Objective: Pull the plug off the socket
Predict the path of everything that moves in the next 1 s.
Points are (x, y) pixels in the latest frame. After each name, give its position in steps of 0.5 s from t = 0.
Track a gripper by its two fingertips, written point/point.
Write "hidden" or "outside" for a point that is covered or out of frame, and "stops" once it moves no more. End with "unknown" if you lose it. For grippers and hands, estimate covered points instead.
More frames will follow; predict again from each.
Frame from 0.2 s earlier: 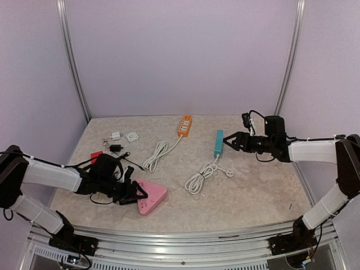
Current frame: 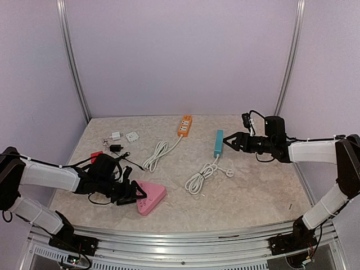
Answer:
robot's left gripper: (135, 200)/(146, 195) (136, 159)/(152, 154) (132, 154)/(149, 151)
robot's right gripper: (223, 141)/(232, 143) (219, 143)/(230, 142) (219, 160)/(233, 152)

